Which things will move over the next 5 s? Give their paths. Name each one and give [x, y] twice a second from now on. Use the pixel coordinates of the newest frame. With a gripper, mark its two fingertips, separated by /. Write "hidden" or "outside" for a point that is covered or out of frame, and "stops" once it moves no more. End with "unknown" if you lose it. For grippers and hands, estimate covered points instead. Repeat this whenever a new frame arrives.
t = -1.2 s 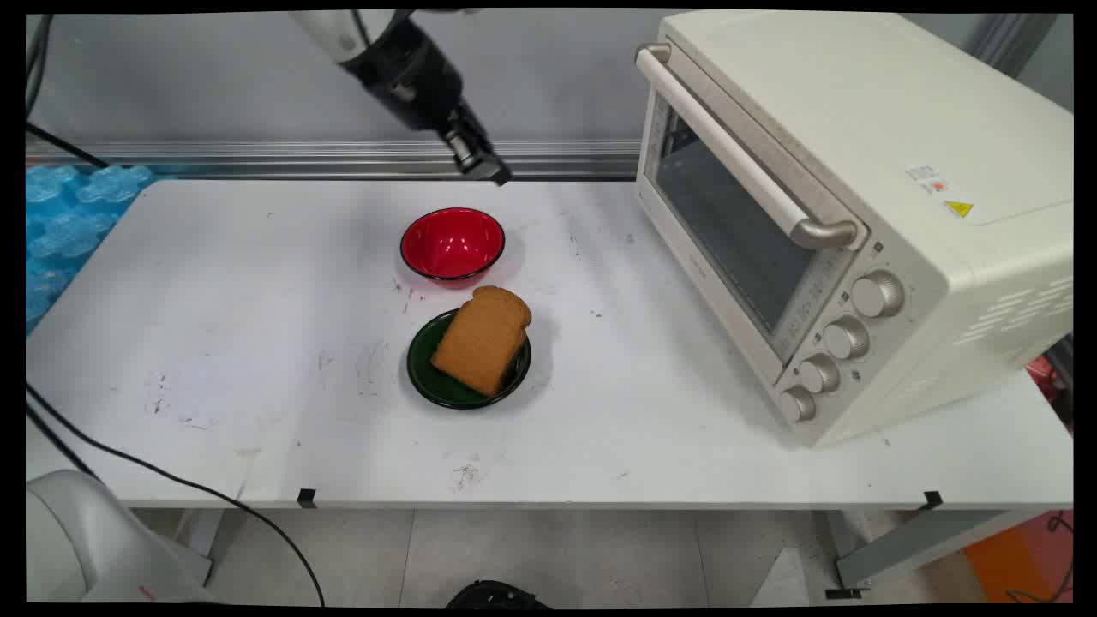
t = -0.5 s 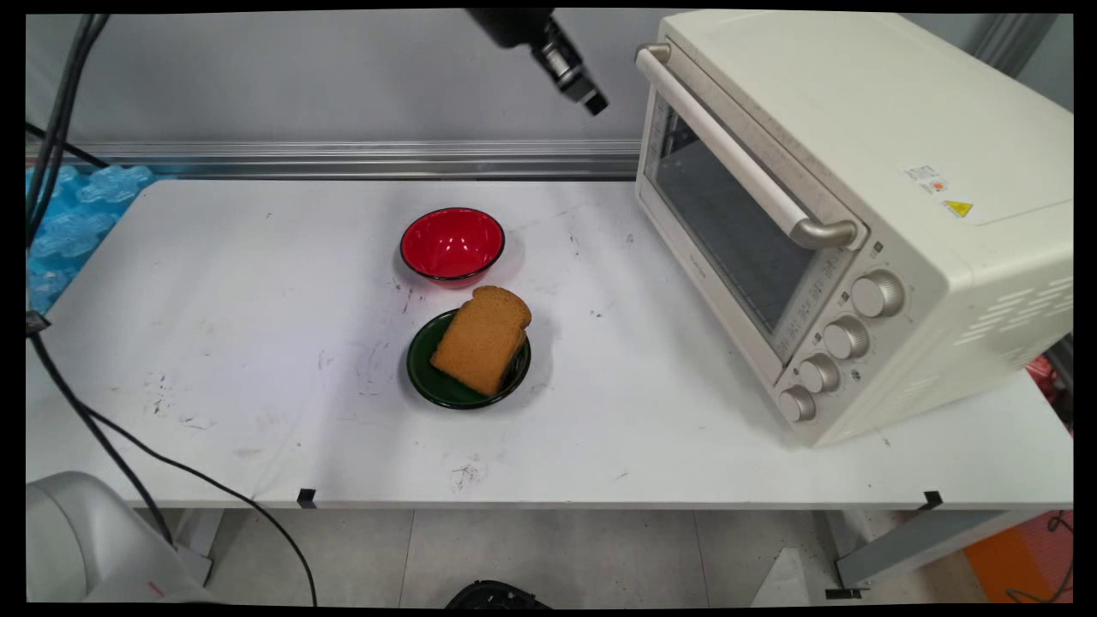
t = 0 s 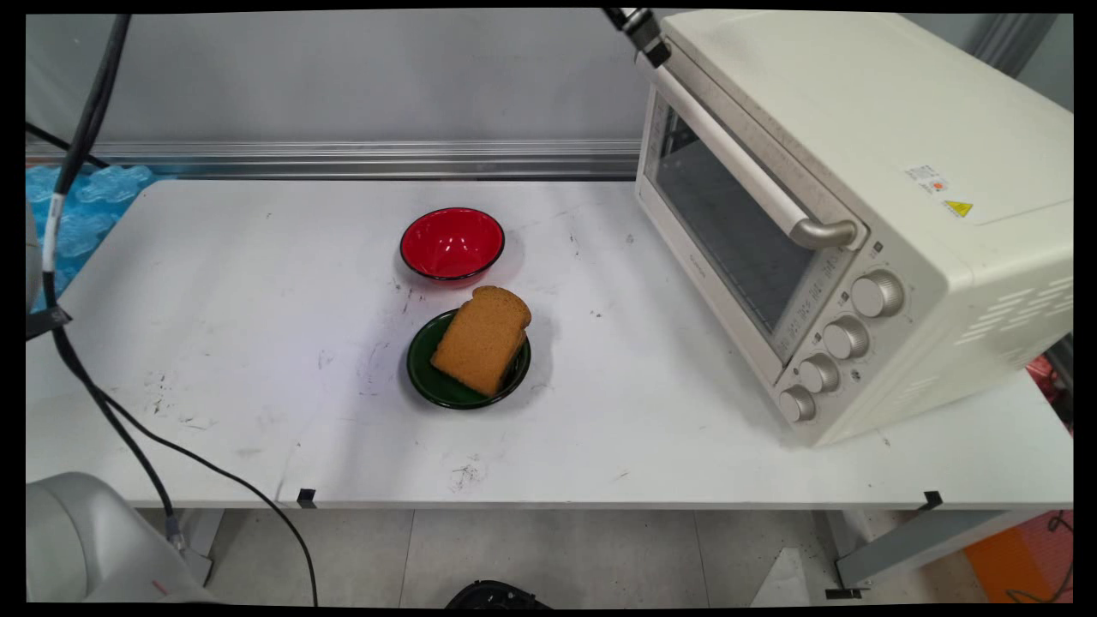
oven door with handle: [734, 204] [734, 204] [734, 204] [734, 204] [734, 204] [734, 204] [734, 204] [728, 207] [720, 211] [707, 219] [692, 229]
black robot gripper: [662, 62]/[650, 55] [687, 67]/[672, 57] [711, 71]/[695, 60] [716, 86]/[700, 75] [716, 103]/[703, 93] [721, 114]/[709, 104] [727, 121]/[715, 111] [716, 132]/[704, 121] [699, 143]/[688, 132] [678, 161]/[668, 150] [654, 185]/[645, 174]

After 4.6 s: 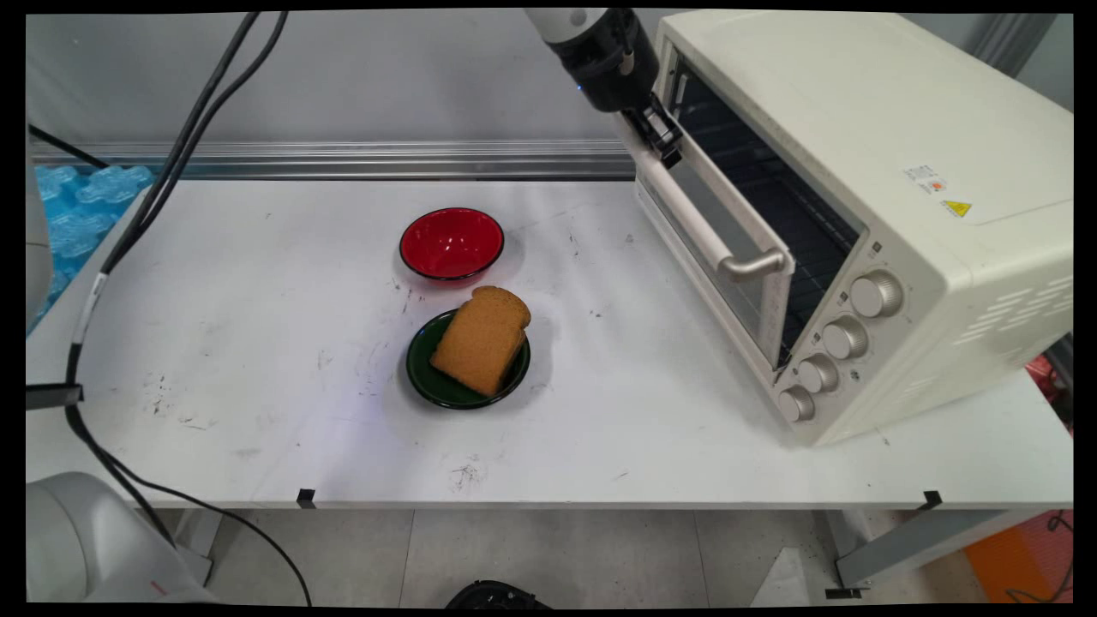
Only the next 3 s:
oven door with handle: [704, 221] [688, 231] [671, 243] [654, 256] [647, 264] [639, 272] [633, 279]
black robot gripper: [674, 165]/[663, 154] [649, 190]/[641, 178] [626, 222]/[617, 210] [602, 253]/[594, 241] [589, 268]/[580, 256] [576, 283]/[567, 271] [564, 297]/[555, 284]

